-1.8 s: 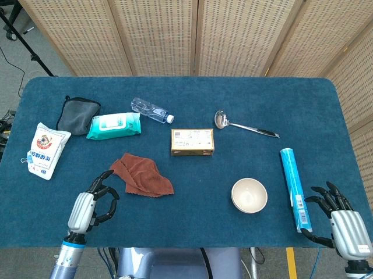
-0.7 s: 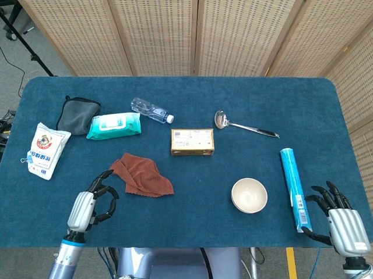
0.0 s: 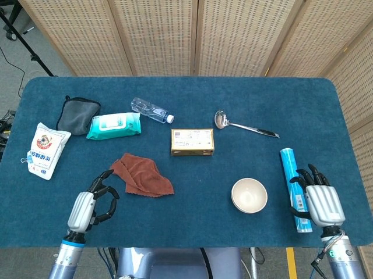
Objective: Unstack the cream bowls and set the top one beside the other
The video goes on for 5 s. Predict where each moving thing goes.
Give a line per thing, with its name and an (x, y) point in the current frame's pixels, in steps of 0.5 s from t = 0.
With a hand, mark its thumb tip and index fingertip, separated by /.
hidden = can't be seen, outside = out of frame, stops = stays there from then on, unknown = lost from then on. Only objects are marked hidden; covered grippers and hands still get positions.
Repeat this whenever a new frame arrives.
left robot hand: (115, 199)/(118, 198) (111, 196)/(115, 195) (107, 193)/(111, 192) (105, 191)/(109, 190) (104, 191)/(108, 190) (105, 191)/(109, 191) (105, 191)/(109, 191) (105, 192)/(109, 191) (106, 193)/(110, 193) (109, 196)/(113, 195) (112, 197)/(116, 197)
right robot hand: (290, 207)/(290, 181) (291, 212)/(291, 186) (289, 219)/(289, 192) (283, 226)/(283, 198) (276, 229)/(276, 202) (272, 228)/(270, 201) (265, 228)/(264, 202) (259, 229)/(257, 204) (252, 228)/(251, 205) (249, 225)/(248, 205) (249, 218)/(248, 204)

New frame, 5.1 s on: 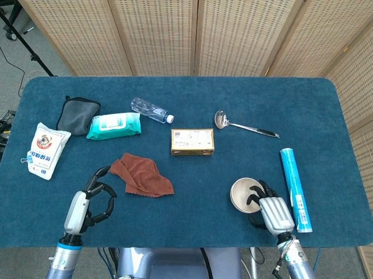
cream bowl: (248, 195) (248, 195) (248, 195) (248, 196) (249, 196) (246, 189) (244, 182) (239, 176) (234, 169) (228, 167) (222, 170)
right robot hand: (249, 216)/(248, 204) (249, 217)/(249, 208) (248, 216)/(249, 210) (248, 215)/(249, 212) (247, 215)/(249, 213) (245, 209)/(247, 206) (244, 201)/(246, 199) (239, 196)/(241, 193) (233, 187)/(235, 184) (228, 185)/(230, 183) (224, 187)/(225, 185)

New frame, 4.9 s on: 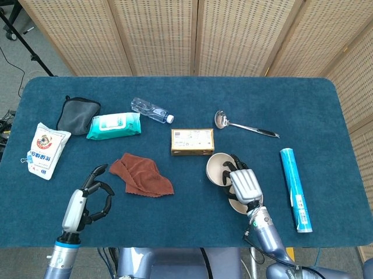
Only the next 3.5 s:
left robot hand: (110, 195)/(114, 195) (108, 195)/(112, 194) (108, 195)/(112, 194) (109, 195)/(113, 195) (111, 197)/(115, 196) (114, 199)/(117, 198) (117, 202)/(120, 201) (118, 203)/(121, 203)
right robot hand: (224, 187)/(225, 185) (222, 191)/(223, 185) (221, 192)/(219, 176) (219, 187)/(215, 168) (230, 191)/(227, 171) (260, 212)/(257, 191) (285, 227)/(285, 205) (296, 232)/(298, 209)

